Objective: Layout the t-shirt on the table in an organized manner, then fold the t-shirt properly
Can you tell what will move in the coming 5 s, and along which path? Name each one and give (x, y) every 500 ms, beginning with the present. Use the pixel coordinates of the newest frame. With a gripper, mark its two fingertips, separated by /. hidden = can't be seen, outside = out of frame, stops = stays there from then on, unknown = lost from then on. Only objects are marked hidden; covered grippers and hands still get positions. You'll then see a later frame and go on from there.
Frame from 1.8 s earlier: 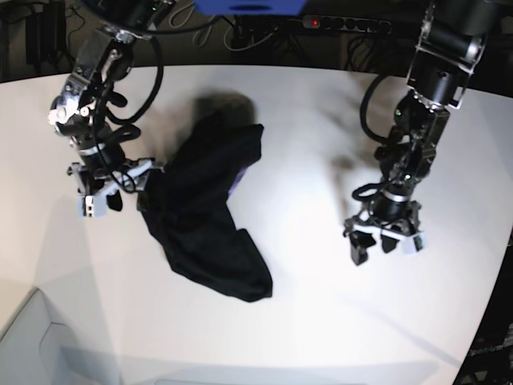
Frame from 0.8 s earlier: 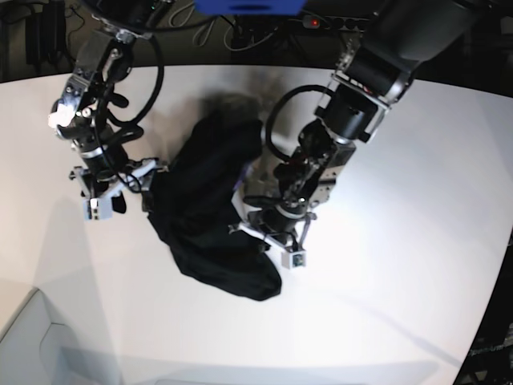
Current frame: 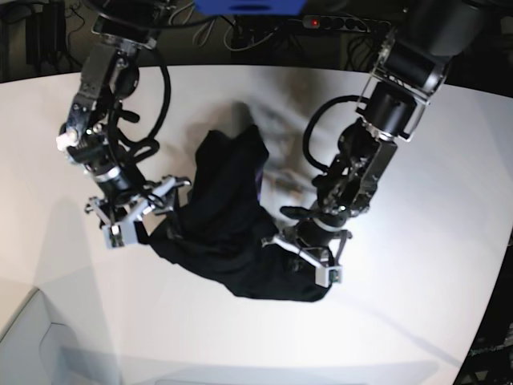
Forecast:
black t-shirt: (231, 226) (234, 225) (236, 225) (236, 225) (236, 225) (236, 225) (260, 225) (291, 233) (284, 234) (283, 231) (282, 229)
robot's left gripper: (286, 273)/(285, 273) (307, 246)/(285, 248) (331, 247)/(311, 253) (319, 253)/(298, 259) (321, 250)/(302, 257) (300, 258)/(299, 258) (389, 266)/(388, 266) (431, 323)/(429, 324) (406, 341)/(394, 347) (394, 305)/(362, 318) (359, 241)/(326, 250)
robot's right gripper: (179, 235)/(150, 240) (235, 218)/(208, 226) (234, 211)/(208, 217) (234, 211)/(208, 217) (234, 210)/(208, 217) (231, 210)/(205, 216) (217, 215)/(192, 219) (214, 222)/(187, 228) (215, 188)/(187, 197) (212, 191)/(182, 202) (213, 193)/(183, 204)

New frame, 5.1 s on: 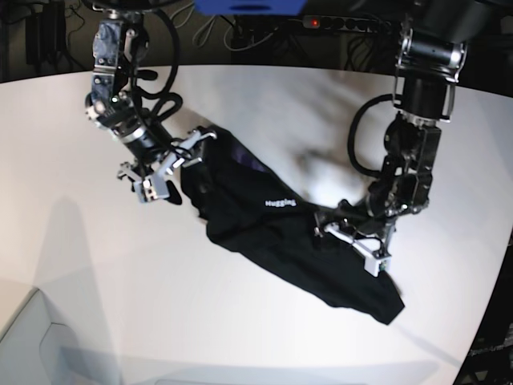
black t-shirt: (282, 229) (283, 229) (296, 223) (323, 209) (343, 198) (334, 199) (308, 207) (297, 202) (288, 197) (279, 192) (270, 187)
robot's left gripper: (350, 241)/(316, 247) (328, 251)/(327, 252) (409, 256)/(408, 257) (496, 222)/(495, 223) (490, 203)/(489, 204) (487, 189)/(487, 190) (474, 173)/(474, 174) (456, 177)/(456, 178) (456, 175)/(455, 177) (476, 190)/(464, 205) (406, 228)/(393, 243)
robot's right gripper: (213, 192)/(183, 203) (214, 196)/(185, 206) (216, 192)/(187, 202) (210, 189)/(181, 200) (237, 184)/(210, 195) (201, 207)/(199, 208) (124, 218)/(121, 218) (105, 189)/(81, 184) (133, 208)/(104, 210) (192, 152)/(166, 159) (166, 119)/(138, 130)

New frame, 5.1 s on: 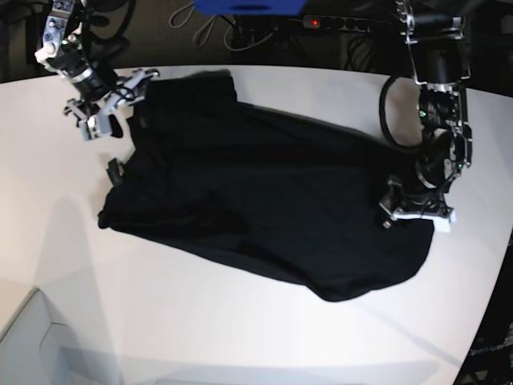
black t-shirt: (269, 186) (283, 188) (289, 188) (289, 188) (286, 192) (277, 205) (281, 205) (282, 205) (282, 205) (283, 205) (277, 199)
robot's left gripper: (395, 220)/(383, 234) (415, 212)/(403, 227) (411, 209)/(399, 224) (411, 208)/(399, 222) (411, 207)/(399, 221) (412, 199)/(399, 212) (416, 207)/(402, 219) (420, 218)/(407, 233) (424, 218)/(410, 232) stops
robot's right gripper: (156, 125)/(128, 135) (199, 197)/(170, 212) (264, 205)/(240, 220) (257, 210)/(236, 219) (239, 259)/(237, 260) (204, 339)/(200, 339) (175, 269)/(151, 268) (198, 204)/(170, 213) (190, 179)/(163, 187) (204, 163)/(189, 169) (161, 177)/(159, 178)

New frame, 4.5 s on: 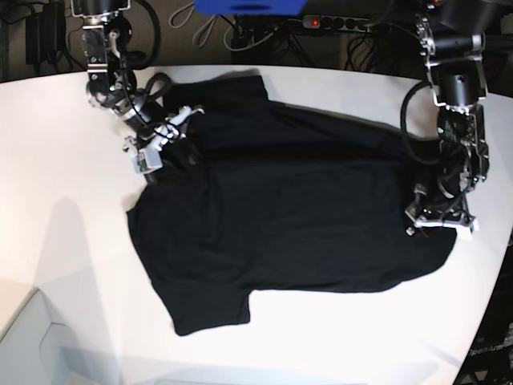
black t-shirt: (283, 205) (277, 199) (272, 193) (269, 189) (269, 189) (269, 189) (269, 189) (266, 189) (257, 185) (253, 179) (255, 176)
robot's left gripper: (423, 219)/(410, 233) (424, 218)/(411, 232) (427, 221)/(413, 235) (422, 224)/(408, 239) (464, 244)/(451, 260) (467, 270)/(450, 283) (445, 243)/(426, 251) (425, 257)/(424, 257) (354, 227)/(352, 227) (342, 225)/(312, 207) (383, 231)/(351, 222)
robot's right gripper: (204, 163)/(189, 169) (161, 177)/(159, 178) (130, 141)/(116, 139) (101, 148)/(81, 140) (182, 170)/(159, 173) (194, 165)/(172, 168) (189, 165)/(167, 168) (187, 169)/(164, 173) stops

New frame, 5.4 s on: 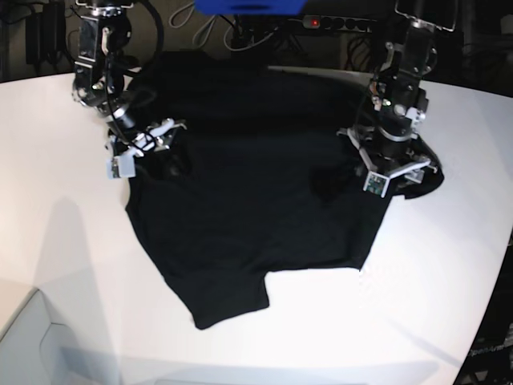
black t-shirt: (260, 172) (260, 172) (260, 172) (260, 172) (256, 172) (246, 171) (240, 170) stops
robot's left gripper: (391, 188)/(360, 175) (377, 227)/(340, 215) (336, 228)/(301, 225) (354, 218)/(323, 224) (301, 218)/(270, 220) (290, 261)/(261, 268) (328, 227)/(300, 233) (294, 210)/(292, 210) (365, 288)/(365, 288) (333, 250)/(313, 255) (302, 216)/(273, 215)
robot's right gripper: (186, 175)/(164, 179) (195, 170)/(173, 174) (197, 169)/(175, 173) (198, 172)/(176, 176) (198, 172)/(176, 176) (199, 170)/(177, 174) (195, 172)/(173, 176) stops

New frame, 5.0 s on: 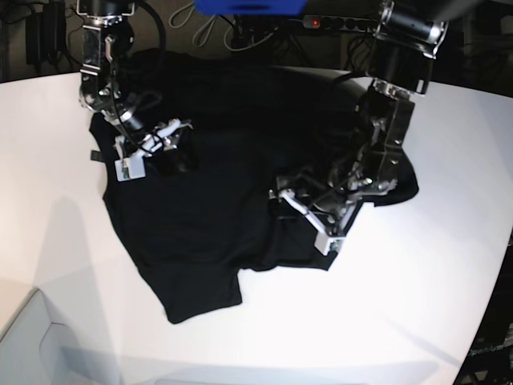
black t-shirt: (238, 170) (238, 170) (237, 170) (237, 170) (238, 171) (243, 176) (250, 180) (253, 186) stops
robot's left gripper: (302, 216)/(273, 215) (294, 206)/(294, 206) (301, 231)/(285, 231) (303, 222)/(282, 223) (294, 231)/(293, 231) (371, 296)/(370, 297) (429, 295)/(413, 304) (431, 260)/(392, 275) (453, 197)/(421, 218) (437, 201)/(429, 207) (453, 192)/(452, 193)

